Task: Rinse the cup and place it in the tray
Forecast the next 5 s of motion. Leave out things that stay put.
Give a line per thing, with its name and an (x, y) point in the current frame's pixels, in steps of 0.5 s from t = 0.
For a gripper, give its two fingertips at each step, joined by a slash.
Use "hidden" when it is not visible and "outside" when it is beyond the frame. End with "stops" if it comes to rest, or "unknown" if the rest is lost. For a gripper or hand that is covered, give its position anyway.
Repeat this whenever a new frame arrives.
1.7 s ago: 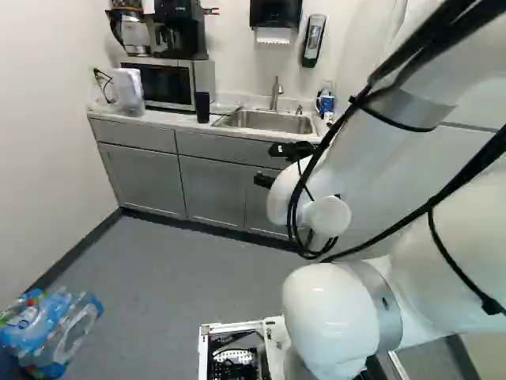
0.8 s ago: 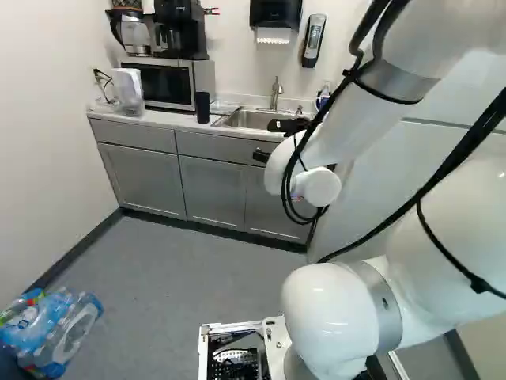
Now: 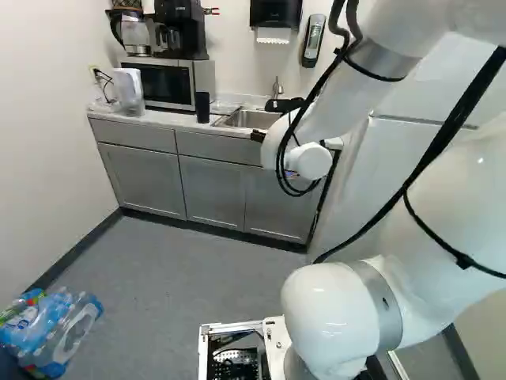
robot gripper: (255, 131)/(300, 137) (257, 124)/(299, 129) (258, 117)/(297, 122) (258, 111)/(296, 115) (256, 107)/(297, 111) (254, 103)/(299, 107) (258, 98)/(302, 102) (262, 93)/(306, 97) (265, 85)/(309, 89) (268, 79)/(312, 83) (268, 78)/(312, 82)

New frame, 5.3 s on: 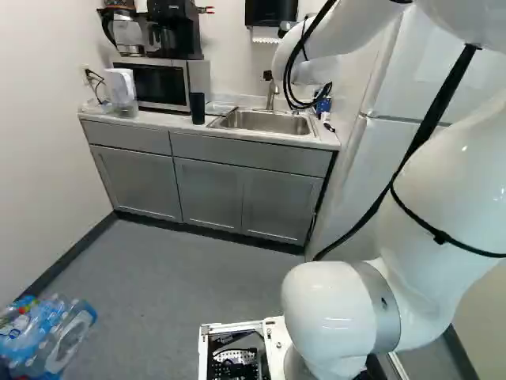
black plastic cup: (198, 108) (198, 110) (207, 111) (218, 112) (229, 114) (231, 117) (230, 119) (229, 123) stops
metal faucet handle: (273, 81) (275, 81) (285, 83) (300, 84) (317, 87) (324, 89) (328, 90) (333, 92) (338, 94) stops

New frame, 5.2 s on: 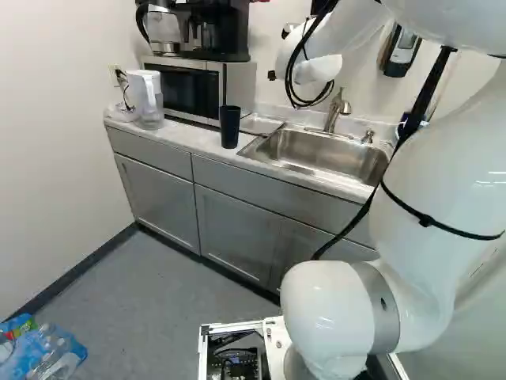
robot gripper: (272, 78)/(315, 83) (277, 82)/(320, 87) (282, 86)/(325, 90) (288, 89)/(329, 94) (293, 92)/(334, 97) (298, 93)/(338, 97) (303, 93)/(342, 97) (305, 91)/(343, 96) (306, 88)/(344, 93) stops

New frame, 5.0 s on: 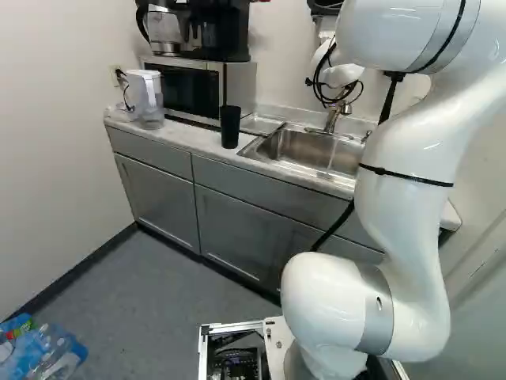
robot gripper: (308, 85)/(346, 90) (305, 85)/(343, 90) (298, 85)/(338, 91) (291, 92)/(333, 98) (289, 104)/(330, 110) (290, 118)/(332, 124) (297, 131)/(337, 136) (305, 138)/(346, 143) (311, 139)/(353, 145) (309, 139)/(350, 145) (297, 140)/(339, 144)

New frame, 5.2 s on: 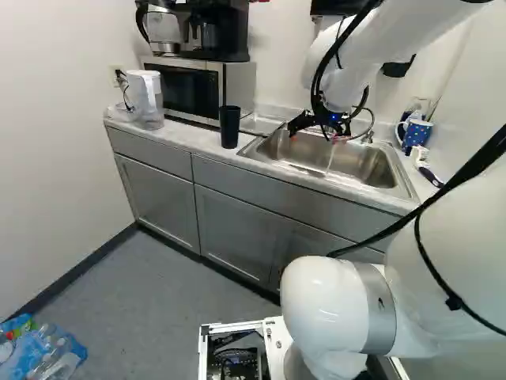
robot gripper: (293, 140)/(334, 143) (280, 141)/(321, 142) (265, 139)/(307, 140) (251, 138)/(292, 137) (237, 137)/(277, 134) (223, 136)/(262, 131) (221, 135)/(259, 131) (219, 134)/(257, 131) (218, 133)/(255, 130) (216, 130)/(253, 129) (214, 127)/(251, 128)

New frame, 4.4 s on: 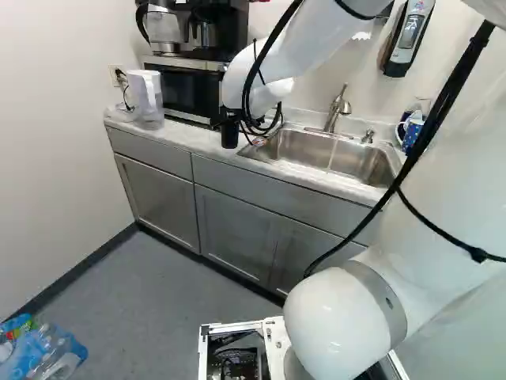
black plastic cup: (229, 127) (229, 127) (229, 127) (229, 127) (228, 127) (228, 126) (233, 121) (243, 113) (254, 104) (266, 104) (277, 105)
robot gripper: (216, 131)/(253, 130) (215, 128)/(252, 128) (213, 125)/(250, 126) (212, 123)/(249, 124) (216, 122)/(243, 124) (220, 120)/(238, 123) (224, 116)/(242, 118) (235, 108)/(253, 110) (245, 100)/(263, 102) (257, 100)/(275, 102) (269, 101)/(287, 103)

